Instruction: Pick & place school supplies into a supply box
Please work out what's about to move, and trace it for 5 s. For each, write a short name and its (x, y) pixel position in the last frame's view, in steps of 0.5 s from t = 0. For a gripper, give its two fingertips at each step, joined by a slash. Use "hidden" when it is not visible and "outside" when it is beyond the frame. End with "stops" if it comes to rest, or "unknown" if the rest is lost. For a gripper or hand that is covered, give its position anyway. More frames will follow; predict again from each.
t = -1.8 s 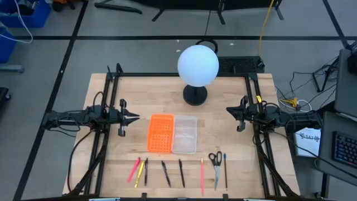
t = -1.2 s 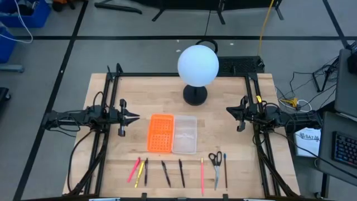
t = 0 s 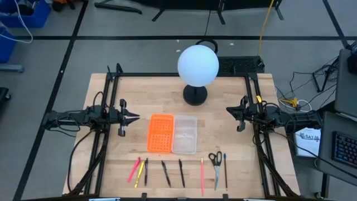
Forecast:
robot's right gripper: (226, 109)/(226, 109) (226, 109)/(226, 109) (226, 109)/(226, 109) (226, 109)/(226, 109) (226, 109)/(226, 109) (229, 105)/(229, 105) (211, 101)/(211, 101) (212, 126)/(212, 126) (233, 144)/(233, 144) (228, 152)/(231, 151) (224, 153)/(230, 152)

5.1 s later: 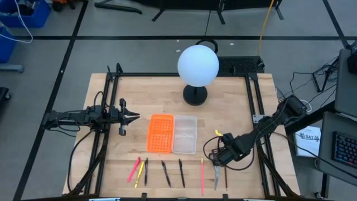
brown paintbrush with blue tip: (226, 171) (226, 171) (226, 171) (227, 171) (230, 171) (223, 165) (201, 148) (188, 138) (181, 135) (180, 131) (182, 131)
robot's right gripper: (224, 153)/(229, 152) (224, 154)/(229, 153) (225, 155)/(230, 153) (224, 155)/(229, 153) (227, 155)/(228, 154) (226, 152)/(226, 152) (201, 132)/(201, 132) (189, 119)/(190, 119) (179, 119)/(180, 119) stops

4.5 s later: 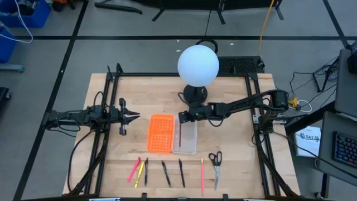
robot's left gripper: (140, 114)/(140, 116) (140, 114)/(140, 116) (139, 114)/(140, 116) (139, 113)/(140, 115) (139, 113)/(140, 115) (139, 112)/(139, 114) (138, 111)/(138, 113) (138, 104)/(139, 106) stops
robot's right gripper: (180, 116)/(180, 116) (180, 117)/(181, 117) (180, 119)/(180, 119) (180, 119)/(182, 119) (178, 118)/(180, 117) (195, 106)/(196, 105) (205, 106)/(205, 106) (209, 108)/(209, 108) (213, 110)/(213, 110) (216, 105)/(216, 105) (220, 110)/(220, 110)

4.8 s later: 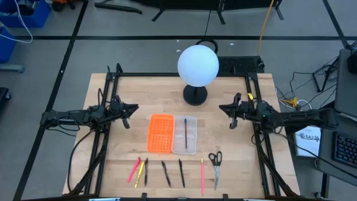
thick pink pen: (134, 170) (134, 170) (134, 170) (134, 170) (134, 170) (134, 170) (134, 169) (136, 166) (154, 153) (170, 140) (179, 132)
robot's left gripper: (138, 105)/(139, 107) (140, 108)/(140, 110) (134, 120)/(134, 121) (134, 154)/(134, 154) (129, 170)/(134, 174) (127, 172)/(133, 176) (125, 170)/(131, 173) (129, 172)/(130, 173) (137, 164)/(138, 164) (172, 146)/(172, 146) (179, 136)/(180, 136)
robot's right gripper: (219, 107)/(219, 107) (221, 115)/(221, 115) (221, 116)/(221, 116) (222, 122)/(222, 122) stops

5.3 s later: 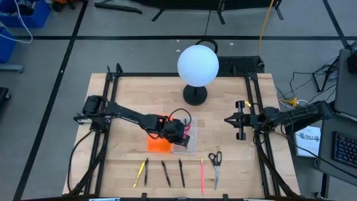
thick pink pen: (185, 135) (185, 135) (187, 135) (189, 136) (190, 137) stops
robot's left gripper: (182, 141)/(183, 141) (183, 141)/(183, 141) (182, 140)/(182, 140) (183, 139)/(185, 140) (192, 141)/(193, 143) (159, 124)/(159, 124) (148, 127)/(148, 127) (147, 126)/(147, 127) (148, 116)/(148, 116) (138, 119)/(138, 119) (137, 109)/(137, 111)
robot's right gripper: (223, 121)/(223, 121) (223, 121)/(223, 121) (223, 121)/(223, 121) (223, 121)/(223, 121) (223, 121)/(223, 121) (224, 120)/(224, 120) (223, 114)/(223, 114) (221, 104)/(221, 104) (205, 111)/(205, 111) (205, 125)/(205, 125) (212, 150)/(212, 150)

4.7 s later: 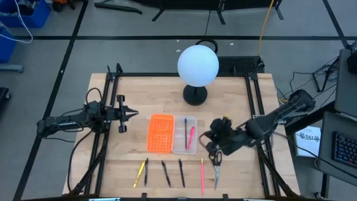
pink pencil: (202, 177) (202, 177) (202, 177) (202, 177) (202, 177) (203, 177) (205, 177) (208, 177) (196, 165) (186, 144) (180, 134)
robot's right gripper: (205, 134)/(205, 134) (207, 155)/(207, 155) (200, 160)/(204, 158) (198, 161)/(202, 159) (200, 164)/(203, 163) (201, 161)/(204, 159) (204, 161)/(207, 159) (204, 160)/(207, 159) (198, 156)/(198, 156) (182, 126)/(183, 126) (176, 118)/(176, 118)

